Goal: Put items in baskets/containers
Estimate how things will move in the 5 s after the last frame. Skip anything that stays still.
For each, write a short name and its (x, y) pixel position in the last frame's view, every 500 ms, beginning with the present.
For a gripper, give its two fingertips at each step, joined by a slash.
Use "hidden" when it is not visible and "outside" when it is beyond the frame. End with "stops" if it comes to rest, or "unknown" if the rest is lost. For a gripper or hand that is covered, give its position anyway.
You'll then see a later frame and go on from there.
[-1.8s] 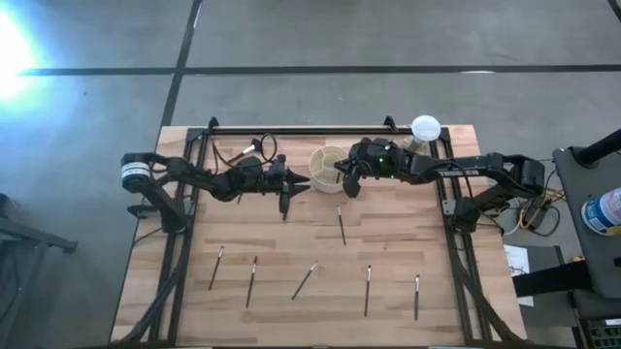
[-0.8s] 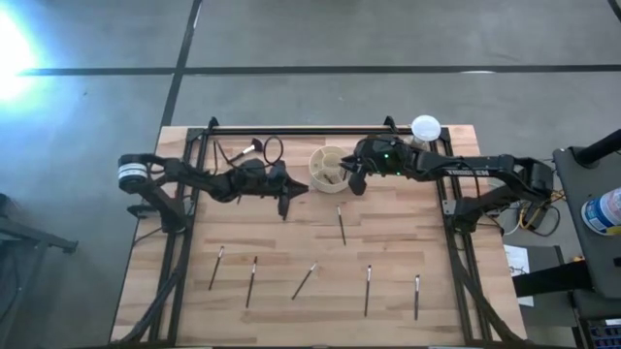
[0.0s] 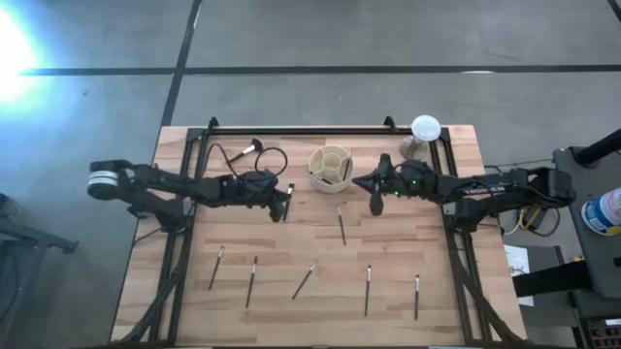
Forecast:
black makeup brush with dark bristles: (288, 202) (288, 202) (284, 201) (279, 199) (286, 196) (289, 198) (289, 198) (284, 200) (285, 184) (301, 158) (317, 148)
robot's left gripper: (291, 196)/(291, 197) (288, 191)/(293, 195) (288, 187)/(295, 191) (285, 190)/(285, 190) (285, 178)/(285, 178) (296, 183)/(300, 186) (300, 181)/(305, 184) (296, 188)/(297, 188) (290, 164)/(290, 164) (308, 132)/(308, 132) (325, 131)/(325, 131)

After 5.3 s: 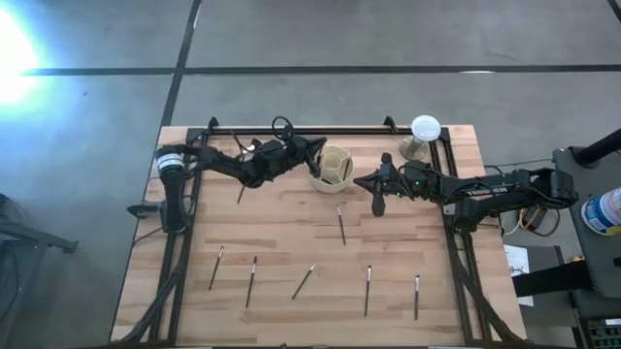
slim black makeup brush: (416, 298) (416, 298) (416, 298) (416, 298) (416, 298) (417, 298) (418, 297) (419, 297) hidden (357, 184) (335, 176)
robot's left gripper: (325, 138)/(325, 138) (323, 143)/(324, 144) (323, 166)/(323, 166) (302, 182)/(302, 182) (303, 190)/(303, 190) stops
robot's right gripper: (354, 181)/(354, 181) (353, 181)/(353, 181) (355, 187)/(355, 187) (386, 227)/(386, 227) (421, 272)/(422, 272) (415, 278)/(422, 276) (412, 280)/(417, 279) (407, 278)/(408, 278) (379, 229)/(379, 229) (349, 165)/(349, 165) (325, 161)/(325, 161)

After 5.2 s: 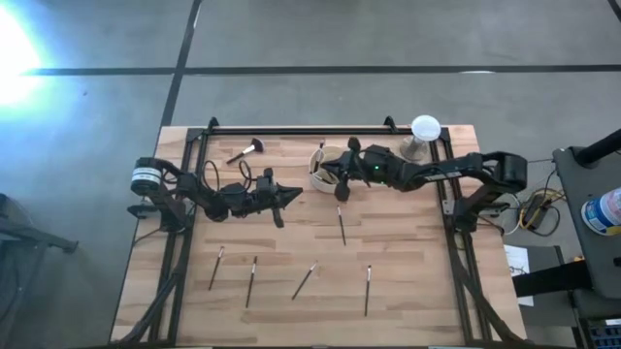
slim black makeup brush: (244, 187) (244, 187) (244, 187) (244, 187) (244, 187) (244, 187) (244, 187) (237, 188) (266, 182) (294, 189) (321, 195)
robot's left gripper: (303, 190)/(303, 190) (303, 187)/(303, 187) (302, 185)/(302, 185) (278, 179)/(278, 179) (251, 172)/(251, 172) (252, 165)/(256, 166) (248, 167)/(253, 168) (249, 170)/(249, 170) (276, 160)/(276, 160) (295, 174)/(295, 174) (324, 185)/(324, 185)
robot's right gripper: (321, 165)/(321, 165) (319, 170)/(319, 169) (320, 170)/(322, 164) (344, 182)/(344, 181) (363, 180)/(363, 180) (368, 178)/(368, 178) (368, 179)/(368, 179) (368, 179)/(368, 179) (368, 179)/(368, 179) (355, 187)/(355, 185) (338, 197)/(337, 190)

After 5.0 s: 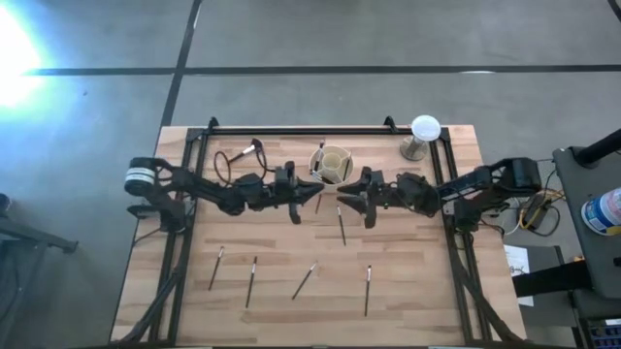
slim black makeup brush: (321, 195) (325, 196) (325, 197) (338, 180) (347, 165) stops
robot's left gripper: (324, 185)/(324, 185) (329, 187)/(329, 187) (329, 187)/(329, 187) (324, 183)/(324, 186) (308, 183)/(309, 187) (306, 183)/(307, 187) (306, 184)/(307, 187) (306, 185)/(307, 189) (308, 187)/(310, 191) (308, 189)/(310, 193) (297, 218)/(297, 219)
robot's right gripper: (338, 197)/(337, 190) (326, 200)/(325, 191) (322, 194)/(322, 194) (327, 188)/(327, 188) (350, 148)/(351, 147) (344, 152)/(344, 151) (344, 154)/(345, 154) (345, 156)/(348, 153) (362, 159)/(364, 157) (356, 161)/(357, 160) (363, 172)/(363, 172)

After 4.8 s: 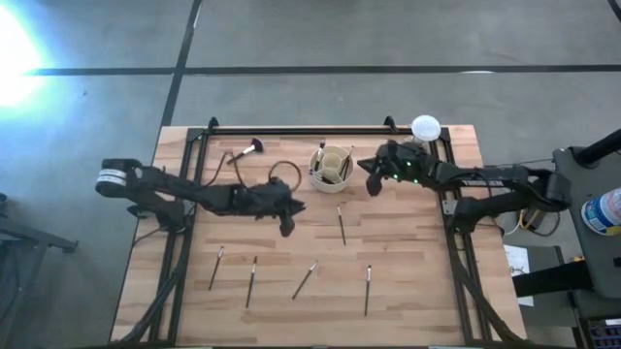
slim black makeup brush: (251, 282) (251, 282) (251, 282) (251, 282) (250, 281) hidden hidden (310, 146) (315, 152) stops
robot's left gripper: (304, 206)/(305, 208) (278, 236)/(278, 236) (254, 257)/(258, 259) (253, 256)/(260, 257) (256, 260)/(256, 260) (269, 232)/(269, 232) (303, 176)/(303, 176) (310, 128)/(310, 128) (320, 133)/(320, 133) (323, 140)/(323, 140) (319, 141)/(319, 142)
robot's right gripper: (357, 163)/(357, 163) (373, 179)/(373, 179) (381, 176)/(381, 176) (381, 176)/(381, 176) (381, 176)/(381, 176) (382, 171)/(382, 171) (383, 169)/(383, 169) (384, 165)/(384, 165) (385, 163)/(385, 163) (385, 164)/(385, 164) (379, 167)/(379, 167)

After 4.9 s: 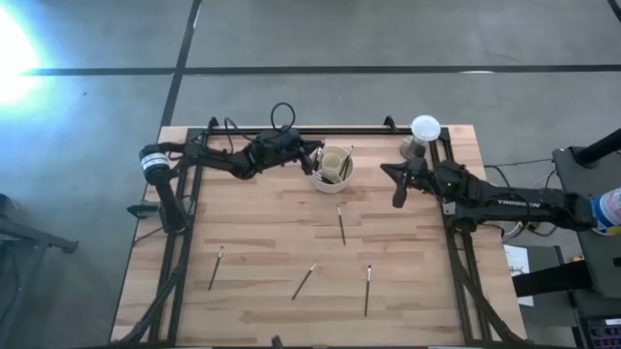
slim black makeup brush: (368, 291) (368, 291) (368, 291) (368, 291) (368, 291) (368, 291) (368, 290) (369, 282) (362, 245) (352, 182) (354, 154)
robot's left gripper: (320, 141)/(320, 141) (316, 140)/(319, 143) (302, 147)/(304, 149) (289, 165)/(289, 165) (292, 169)/(292, 169) (293, 172)/(293, 172) stops
robot's right gripper: (381, 166)/(381, 166) (375, 168)/(375, 168) (372, 176)/(372, 176) (372, 214)/(372, 214) (372, 262)/(374, 262) (363, 272)/(370, 271) (363, 269)/(366, 268) (358, 263)/(359, 262) (352, 231)/(353, 230) (345, 172)/(345, 171) (353, 136)/(354, 136)

